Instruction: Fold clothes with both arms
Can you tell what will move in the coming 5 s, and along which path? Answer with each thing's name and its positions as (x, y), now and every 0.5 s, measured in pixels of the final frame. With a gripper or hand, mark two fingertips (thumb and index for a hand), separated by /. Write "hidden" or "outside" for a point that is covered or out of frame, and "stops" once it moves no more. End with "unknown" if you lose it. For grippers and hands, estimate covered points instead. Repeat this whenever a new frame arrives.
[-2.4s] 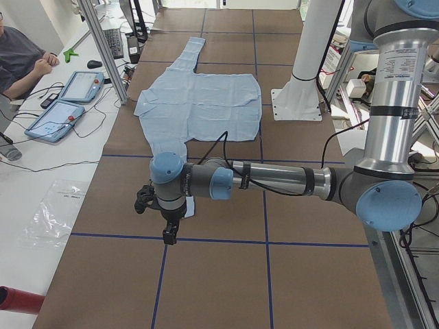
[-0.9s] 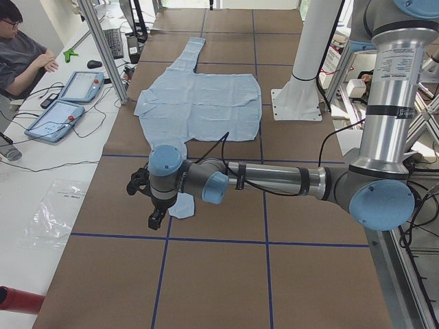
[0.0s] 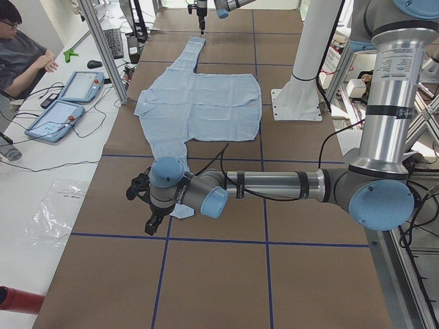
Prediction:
hand on the right: (49, 64)/(53, 71) (49, 64)/(53, 71) (49, 64)/(53, 71) (49, 64)/(53, 71) (49, 64)/(53, 71) (49, 64)/(53, 71) (49, 65)/(53, 71) (49, 65)/(53, 71) (50, 63)/(54, 69) (50, 61)/(55, 66) (53, 57)/(60, 61)
robot's right gripper: (203, 34)/(202, 29) (204, 40)/(202, 34) (204, 41)/(202, 36) (204, 41)/(203, 37) (204, 42)/(203, 38) (201, 40)/(201, 39) (195, 36)/(195, 36) (182, 40)/(182, 40) (174, 50)/(174, 49) (176, 72)/(175, 72) (181, 99)/(181, 99)

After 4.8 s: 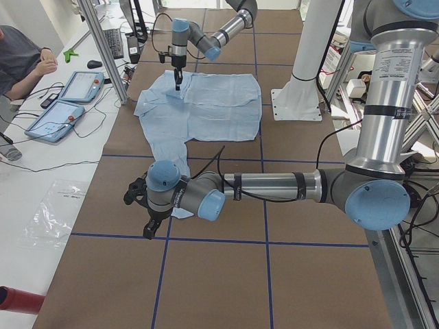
hand on the right: (50, 59)/(56, 64) (59, 53)/(67, 56) (65, 50)/(75, 50) (62, 50)/(72, 50) (59, 49)/(69, 49) (57, 47)/(66, 47) (55, 45)/(63, 46) (54, 43)/(61, 43) stops
robot's left gripper: (152, 234)/(166, 212) (152, 235)/(165, 213) (151, 230)/(162, 208) (166, 220)/(171, 199) (177, 218)/(180, 199) (177, 221)/(179, 205) (178, 220)/(180, 208) (179, 219)/(180, 209) stops
robot's right gripper: (178, 91)/(178, 91) (186, 111)/(185, 108) (189, 113)/(185, 105) (187, 95)/(185, 85) (185, 70)/(183, 62) (188, 52)/(185, 45) stops

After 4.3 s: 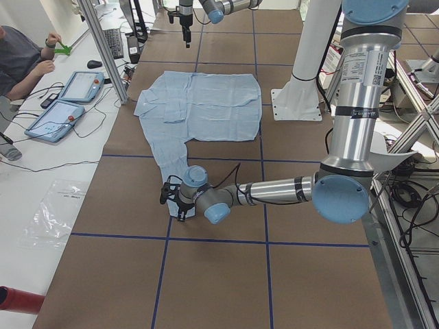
light blue shirt: (193, 116) (193, 116) (193, 116) (193, 116) (193, 116) (193, 116) (194, 114) (195, 112) (196, 110) (196, 108) (197, 105)
hand on the right: (54, 42)/(60, 43) (53, 42)/(60, 43) (53, 42)/(59, 43) (52, 42)/(59, 43) (52, 42)/(59, 43) (52, 42)/(60, 43) (55, 43)/(62, 45) (58, 45)/(64, 47) (61, 47)/(67, 49) (62, 48)/(68, 51) (64, 50)/(69, 52)
robot's left gripper: (180, 219)/(182, 210) (180, 217)/(182, 208) (180, 217)/(182, 208) (180, 216)/(182, 208) (180, 214)/(181, 208) (180, 212)/(181, 208) (179, 195)/(179, 195) (171, 149)/(171, 149) (170, 97)/(170, 97) (175, 63)/(175, 62) (178, 60)/(178, 60)
robot's right gripper: (189, 49)/(186, 42) (189, 49)/(186, 42) (189, 49)/(186, 42) (189, 49)/(186, 42) (189, 50)/(187, 43) (190, 51)/(187, 44) (192, 50)/(189, 43) (196, 44)/(193, 37) (204, 36)/(201, 30) (208, 31)/(205, 25) (208, 31)/(205, 24)

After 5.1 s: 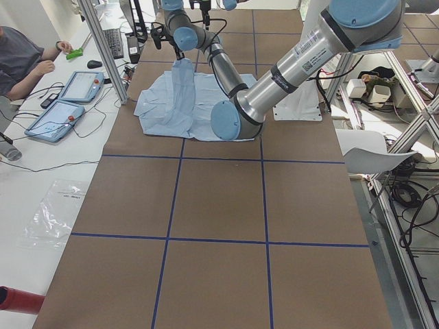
robot's left gripper: (179, 60)/(179, 60) (185, 64)/(185, 64) (193, 72)/(193, 72) (202, 73)/(200, 66) (201, 80)/(198, 67) (209, 96)/(207, 82) (215, 98)/(215, 83) stops
robot's right gripper: (208, 31)/(205, 25) (209, 31)/(207, 25) (209, 31)/(207, 25) (210, 32)/(207, 26) (210, 33)/(208, 28) (220, 52)/(219, 45) (242, 69)/(241, 61) (254, 75)/(253, 68) (256, 79)/(254, 72) (253, 80)/(251, 73) (250, 80)/(249, 74)

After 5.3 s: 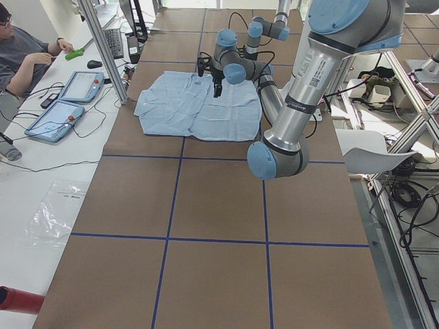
hand on the left: (49, 55)/(51, 60) (37, 42)/(44, 48) (29, 34)/(39, 40) (28, 34)/(36, 40) (17, 39)/(16, 41) (12, 41)/(5, 42) stops
hand on the right: (65, 49)/(71, 52) (66, 49)/(72, 52) (65, 49)/(71, 52) (59, 50)/(63, 55) (53, 57)/(57, 63) (50, 61)/(53, 67) stops
robot's left gripper: (215, 97)/(214, 83) (215, 97)/(214, 84) (215, 99)/(214, 86) (221, 112)/(220, 99) (239, 135)/(237, 122) (246, 145)/(243, 133) (250, 139)/(248, 129) (251, 140)/(249, 131) (251, 142)/(249, 134) (251, 141)/(249, 136) (252, 136)/(252, 136)
robot's right gripper: (249, 80)/(248, 74) (248, 78)/(248, 75) (247, 76)/(247, 76) (246, 74)/(246, 74) (245, 73)/(245, 73) stops

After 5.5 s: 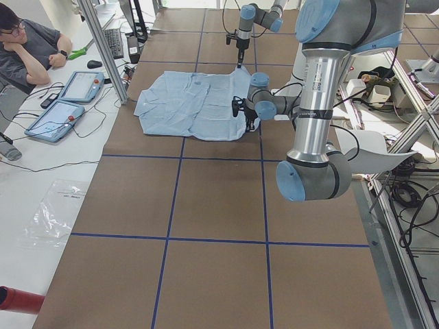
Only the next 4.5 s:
light blue shirt: (198, 106) (195, 105) (192, 104) (189, 104) (186, 103) (182, 103) (178, 103) (174, 104) stops
robot's left gripper: (246, 132)/(246, 131) (239, 126)/(239, 126) (234, 121)/(234, 121) (232, 120)/(232, 119) (227, 115)/(227, 115) (207, 110)/(207, 109) (183, 105)/(183, 105) (167, 112)/(167, 112) (163, 122)/(163, 121) (161, 124)/(160, 124)
robot's right gripper: (239, 68)/(239, 68) (234, 63)/(234, 63) (231, 59)/(231, 59) (227, 55)/(227, 55) (221, 52)/(221, 52) (210, 50)/(210, 50) (192, 50)/(192, 50) (180, 55)/(180, 55) (173, 59)/(173, 59) (171, 63)/(171, 63)

